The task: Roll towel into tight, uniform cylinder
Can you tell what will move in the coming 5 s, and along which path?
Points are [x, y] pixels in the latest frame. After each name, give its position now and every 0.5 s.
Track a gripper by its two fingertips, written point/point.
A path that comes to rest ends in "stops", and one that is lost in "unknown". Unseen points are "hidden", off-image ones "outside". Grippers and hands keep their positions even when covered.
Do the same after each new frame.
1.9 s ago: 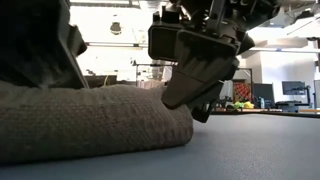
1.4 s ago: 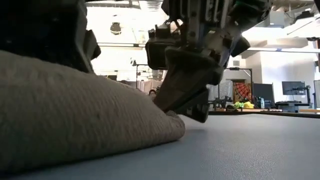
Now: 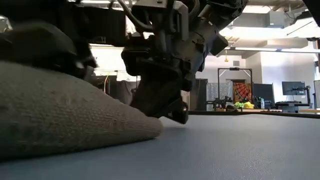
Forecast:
grey-brown woven towel: [62, 114] [67, 113] [72, 112] [76, 112] [79, 115] [81, 117] [80, 119] [76, 120] [71, 118] [84, 115] [69, 126]
left gripper: [67, 105]/[80, 100] [88, 103]/[93, 100] [108, 101]/[106, 100] [119, 106]/[112, 102] [117, 122]/[107, 106] [114, 132]/[104, 109] [111, 134]/[102, 110] [102, 129]/[95, 108] [86, 114]/[86, 103] [47, 116]/[51, 106] [18, 122]/[39, 109]
right gripper: [127, 116]/[138, 118] [139, 116]/[148, 117] [151, 115]/[159, 116] [159, 114]/[164, 114] [163, 112]/[162, 111] [177, 105]/[166, 101] [183, 111]/[166, 96] [164, 133]/[153, 111] [156, 133]/[153, 119] [160, 92]/[157, 83] [135, 114]/[138, 112]

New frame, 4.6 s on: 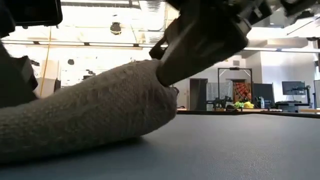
grey-brown woven towel: [87, 114] [65, 129] [61, 121] [60, 121] [59, 117] stops
left gripper: [38, 118]/[42, 107] [13, 123]/[38, 110] [0, 107]/[0, 102] [41, 107]/[48, 102] [83, 105]/[89, 100] [104, 82]/[106, 78] outside outside outside outside outside
right gripper: [161, 82]/[158, 74] [129, 122]/[133, 122] [121, 124]/[128, 127] [119, 123]/[127, 126] [116, 120]/[125, 124] stops

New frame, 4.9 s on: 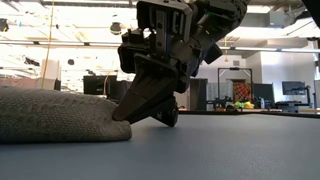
grey-brown woven towel: [58, 116] [61, 118] [67, 114] [67, 114] [67, 114] [64, 110] [60, 107] [58, 107] [59, 111] [58, 111] [56, 111]
right gripper: [114, 118]/[123, 123] [118, 117]/[127, 122] [134, 80]/[140, 82] [109, 88]/[113, 89] [95, 102]/[99, 102] [94, 111]/[99, 110] [98, 113]/[103, 112] [108, 104]/[112, 104] [122, 83]/[116, 77] [128, 64]/[106, 46] [82, 67]/[67, 35]

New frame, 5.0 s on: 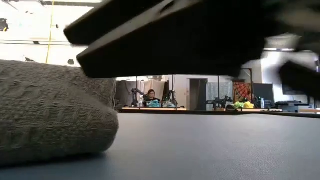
grey-brown woven towel: [56, 111] [45, 132] [47, 121] [49, 111] [49, 105] [49, 105] [49, 105] [38, 112] [30, 117] [30, 107] [32, 93]
right gripper: [82, 67]/[67, 35] [38, 132]/[45, 93] [56, 112]/[63, 99] [73, 95]/[80, 103] [80, 90]/[88, 101] [82, 89]/[88, 101] [83, 88]/[89, 101] [85, 65]/[90, 81] outside outside [80, 12]/[76, 0]

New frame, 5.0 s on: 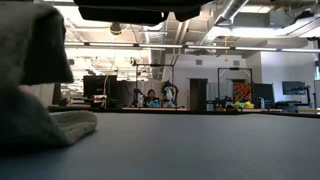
grey-brown woven towel: [32, 93] [31, 93] [25, 105] [28, 117] [32, 130] [33, 127] [37, 122] [38, 123] [37, 125] stops
left gripper: outside outside outside outside [0, 120]/[0, 115] [0, 120]/[4, 115] [8, 118]/[15, 113] [9, 119]/[16, 114] [6, 120]/[14, 115] stops
right gripper: [80, 12]/[76, 0] [66, 81]/[80, 88] [50, 125]/[58, 123] [65, 120]/[70, 119] [80, 115]/[83, 115] outside [22, 3]/[33, 5] [33, 65]/[39, 63] [44, 128]/[46, 121] [39, 123]/[41, 116] [21, 81]/[22, 78]

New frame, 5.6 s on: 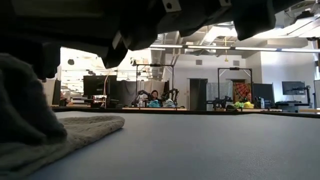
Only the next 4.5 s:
grey-brown woven towel: [36, 126] [59, 130] [61, 128] [62, 124] stops
left gripper: [7, 120]/[15, 115] [13, 120]/[22, 115] [18, 120]/[29, 114] [22, 115]/[36, 107] [0, 93]/[5, 90] outside outside [38, 39]/[35, 29] outside outside
right gripper: [0, 30]/[0, 33] [0, 105]/[7, 106] [27, 110]/[35, 112] [42, 110]/[49, 112] [42, 110]/[49, 112] [42, 110]/[49, 112] [43, 109]/[50, 112] [45, 109]/[52, 112] [48, 108]/[55, 112] [49, 107]/[56, 112]

